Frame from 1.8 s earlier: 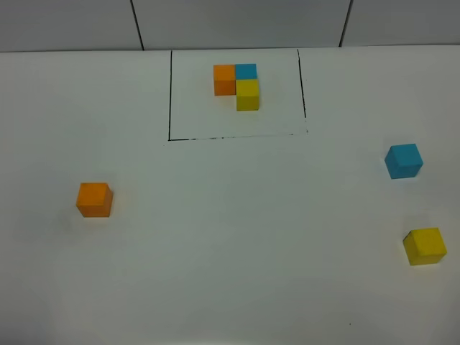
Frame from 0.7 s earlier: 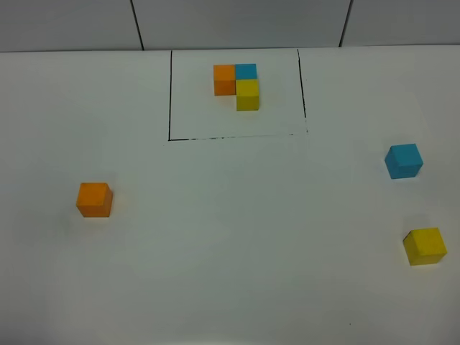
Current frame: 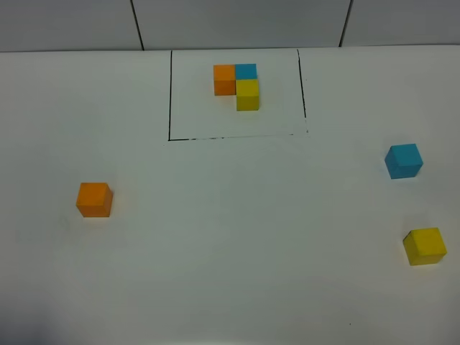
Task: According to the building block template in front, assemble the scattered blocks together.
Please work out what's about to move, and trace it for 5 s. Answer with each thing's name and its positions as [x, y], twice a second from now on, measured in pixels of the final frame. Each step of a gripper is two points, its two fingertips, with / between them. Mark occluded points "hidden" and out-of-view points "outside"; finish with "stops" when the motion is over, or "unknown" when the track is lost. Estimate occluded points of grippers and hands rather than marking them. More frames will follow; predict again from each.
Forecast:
orange cube: [95, 200] [95, 200] [95, 200] [95, 200] [95, 200] [95, 200] [94, 200] [91, 200] [108, 170] [160, 155] [195, 156]
left gripper: outside outside [8, 197]/[79, 197] [35, 204]/[105, 201] [47, 208]/[113, 206] [56, 210]/[118, 207] [67, 208]/[113, 206] [71, 205]/[107, 206] [93, 169]/[119, 177] [153, 152]/[164, 164] [192, 150]/[195, 169]

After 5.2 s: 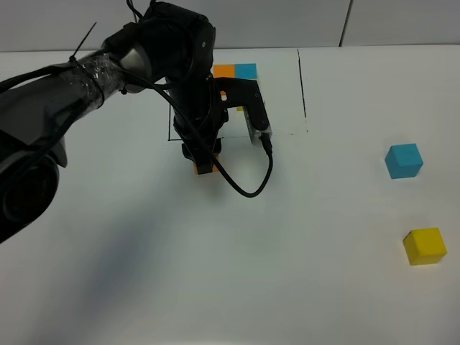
orange cube: [206, 157] [234, 160] [242, 168] stops
left gripper: [206, 151]/[205, 172] [233, 154]/[230, 177] [242, 163]/[241, 188] [243, 163]/[242, 188] [243, 161]/[243, 190] [246, 151]/[248, 190] [206, 124]/[222, 162] [131, 88]/[169, 116] [58, 66]/[109, 85] [0, 82]/[29, 97] outside

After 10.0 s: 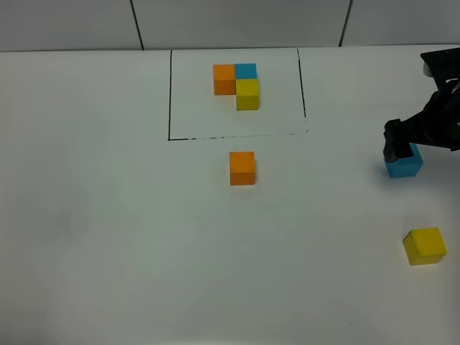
blue cube: [404, 161] [404, 161] [404, 161] [404, 161] [404, 161] [378, 161] [306, 164] [283, 162] [275, 165] [271, 168] [269, 169]
right gripper: [388, 161]/[453, 150] [382, 163]/[444, 152] [385, 160]/[446, 152] [381, 170]/[441, 163] [385, 170]/[431, 165] [368, 174]/[393, 164] [304, 181]/[310, 158] [284, 179]/[284, 156] [276, 182]/[276, 159] [272, 186]/[273, 162] [270, 187]/[271, 163]

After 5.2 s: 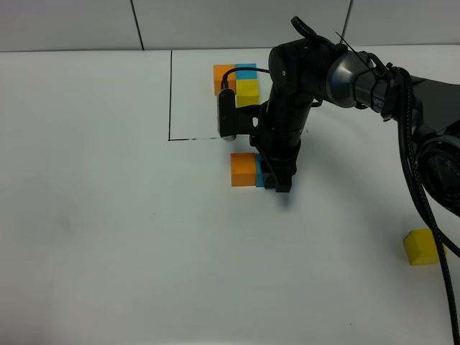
yellow cube: [425, 247] [425, 247] [425, 247] [425, 247] [425, 247] [425, 247] [425, 247] [425, 247] [402, 245] [332, 226] [298, 213]
right gripper: [270, 188]/[270, 164] [270, 188]/[270, 164] [272, 191]/[273, 155] [293, 180]/[300, 140] [358, 212]/[408, 180] [374, 233]/[429, 211] [389, 254]/[450, 243] [400, 262]/[451, 256] [385, 260]/[425, 256] [315, 240]/[351, 239] [281, 227]/[315, 225]

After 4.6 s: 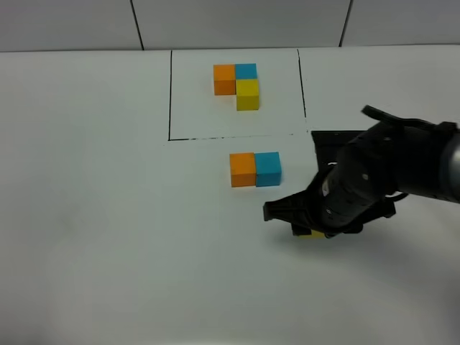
yellow cube: [313, 221] [294, 212] [275, 203] [274, 201] [273, 199] [271, 196] [270, 193] stops
right gripper: [297, 234]/[331, 234] [277, 225]/[310, 223] [259, 215]/[291, 213] [258, 214]/[290, 212] [257, 212]/[289, 210] [256, 210]/[287, 207] [255, 207]/[285, 205] [252, 205]/[284, 202] [247, 204]/[288, 200] [240, 204]/[295, 198] [236, 192]/[304, 183]

